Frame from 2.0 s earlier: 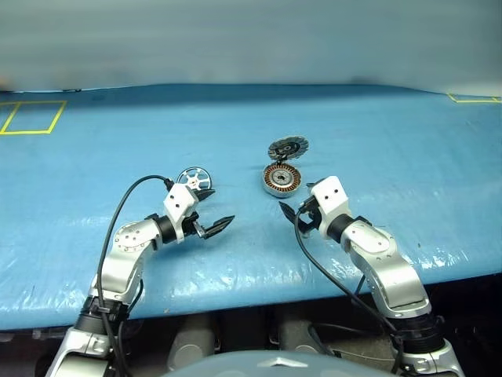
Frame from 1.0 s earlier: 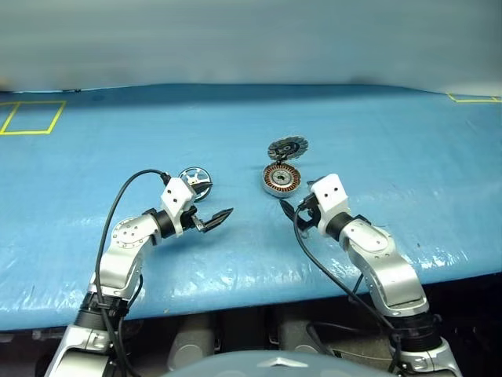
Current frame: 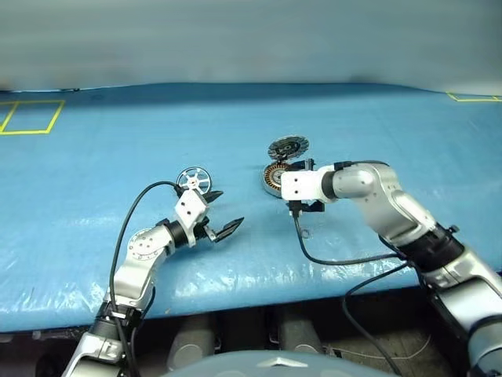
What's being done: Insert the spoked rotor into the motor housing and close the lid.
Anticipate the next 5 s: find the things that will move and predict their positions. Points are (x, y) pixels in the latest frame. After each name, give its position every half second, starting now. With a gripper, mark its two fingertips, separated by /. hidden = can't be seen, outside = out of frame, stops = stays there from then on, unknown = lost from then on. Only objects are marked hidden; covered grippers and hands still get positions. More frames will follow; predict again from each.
motor housing with copper coils: (282, 180) (282, 180) (282, 180) (265, 192) (249, 203) (237, 208) (239, 207) (240, 207) (241, 207) stops
round motor lid: (288, 148) (288, 148) (288, 148) (274, 161) (260, 175) (244, 179) (240, 175) (242, 174) stops
left gripper: (224, 192)/(244, 218) (222, 193)/(243, 219) (222, 200)/(245, 224) (220, 198)/(242, 224) (219, 196)/(240, 224) (209, 195)/(230, 222) (205, 194)/(227, 220) (204, 194)/(226, 220) (210, 198)/(230, 225) (216, 202)/(234, 231) (219, 204)/(237, 233)
right gripper: (282, 200)/(287, 167) (283, 198)/(285, 168) (285, 193)/(282, 170) (266, 207)/(265, 186) (248, 221)/(249, 202) (240, 225)/(240, 204) (242, 225)/(243, 200) (248, 227)/(251, 198) (266, 234)/(280, 211) (283, 241)/(309, 224) (293, 243)/(314, 230)

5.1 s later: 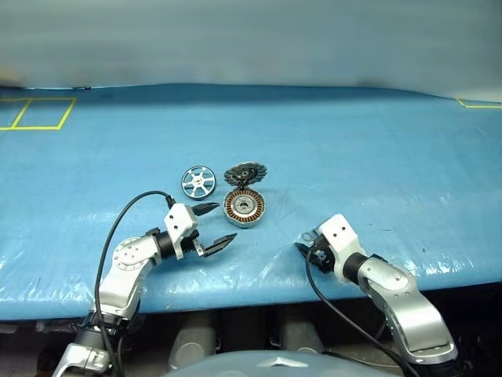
small metal ring: (307, 236) (298, 228) (282, 213) (256, 201) (242, 201) (240, 204) stops
right gripper: (294, 243)/(314, 231) (289, 234)/(304, 223) (277, 218)/(287, 209) (253, 206)/(260, 197) (238, 206)/(245, 197) (237, 209)/(243, 201) (235, 210)/(245, 200) (232, 212)/(249, 197) (233, 203)/(239, 198) stops

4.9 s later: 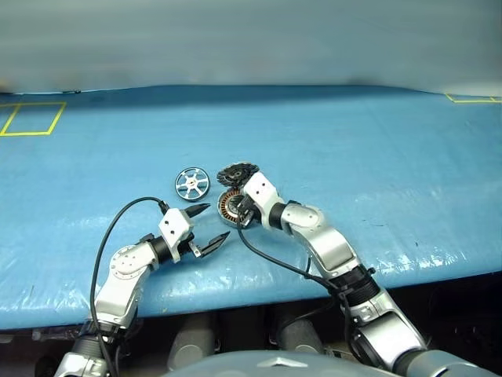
left gripper: (210, 204)/(231, 231) (210, 204)/(229, 231) (206, 202)/(227, 229) (198, 195)/(220, 220) (195, 182)/(218, 207) (187, 169)/(205, 194) (191, 160)/(197, 180) (189, 166)/(187, 184) (186, 174)/(183, 190) (188, 175)/(187, 185) (189, 181)/(187, 193)
right gripper: (235, 205)/(238, 202) (230, 201)/(233, 198) (235, 203)/(238, 200) (231, 198)/(238, 188) (233, 196)/(238, 189) (233, 193)/(237, 188) (226, 187)/(230, 185) (225, 185)/(228, 182) (227, 181)/(230, 179) (227, 183)/(231, 181) (240, 190)/(243, 188)

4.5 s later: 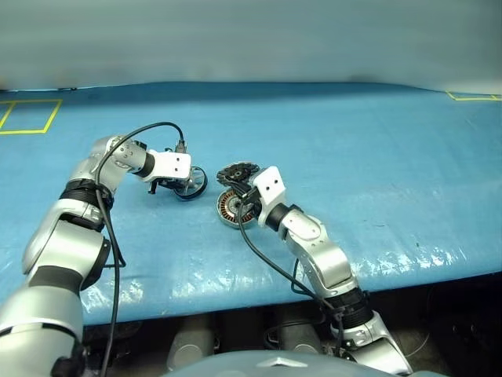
spoked rotor: (190, 183) (192, 188) (193, 194) (204, 198) (227, 192) (234, 188) (233, 195) (234, 195) (234, 196) (235, 197) (236, 201)
left gripper: (188, 175)/(187, 185) (189, 181)/(187, 193) (190, 188)/(187, 200) (199, 192)/(195, 205) (220, 185)/(217, 201) (227, 183)/(225, 198) (227, 188)/(224, 202) (227, 188)/(224, 202) stops
right gripper: (227, 183)/(231, 181) (240, 190)/(243, 188) (252, 197)/(255, 195) (260, 204)/(263, 202) (260, 207)/(263, 205) (260, 207)/(263, 205) (260, 207)/(263, 204) (261, 209)/(264, 207) (262, 212)/(264, 209) (263, 214)/(265, 211) (261, 210)/(263, 207)

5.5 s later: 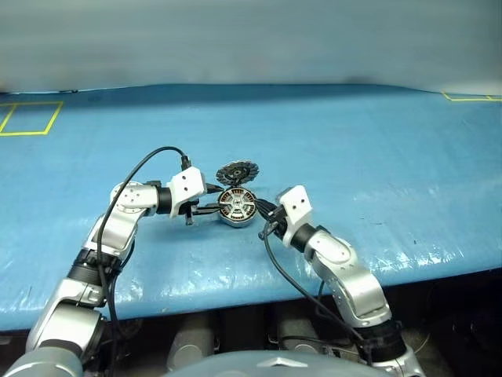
round motor lid: (238, 174) (238, 174) (238, 174) (238, 174) (238, 174) (238, 187) (239, 202) stops
left gripper: (224, 189)/(224, 207) (219, 200)/(225, 215) (218, 203)/(226, 217) (219, 203)/(227, 217) (214, 200)/(222, 214) (204, 202)/(214, 214) (205, 199)/(215, 211) (208, 200)/(218, 212) (213, 202)/(223, 214) (212, 201)/(220, 214) (206, 204)/(216, 217)
right gripper: (254, 201)/(256, 199) (240, 203)/(242, 201) (244, 198)/(246, 195) (258, 187)/(260, 185) (267, 144)/(270, 141) (235, 168)/(237, 165) (232, 199)/(235, 197) (229, 202)/(239, 195) (228, 200)/(254, 181) (224, 206)/(248, 187) (222, 200)/(244, 185)

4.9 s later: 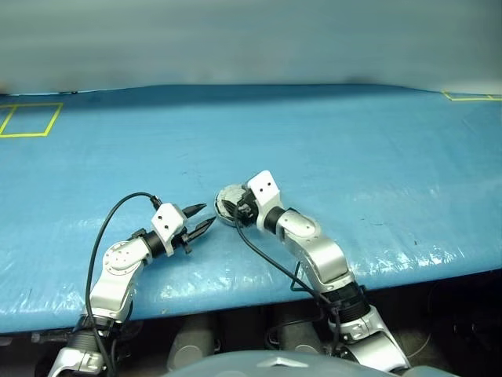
left gripper: (206, 204)/(216, 217) (206, 205)/(215, 217) (205, 206)/(214, 217) (210, 199)/(214, 203) (212, 198)/(214, 200) (216, 200)/(217, 202) (219, 201)/(220, 203) (220, 201)/(221, 203) (219, 203)/(220, 205) stops
right gripper: (222, 200)/(245, 185) (219, 201)/(242, 186) (216, 202)/(239, 186) (215, 202)/(238, 186) (216, 201)/(240, 186) (218, 201)/(242, 186) (223, 199)/(248, 183) (239, 181)/(269, 172) (260, 200)/(261, 196) (250, 203)/(247, 194) (248, 205)/(244, 197)

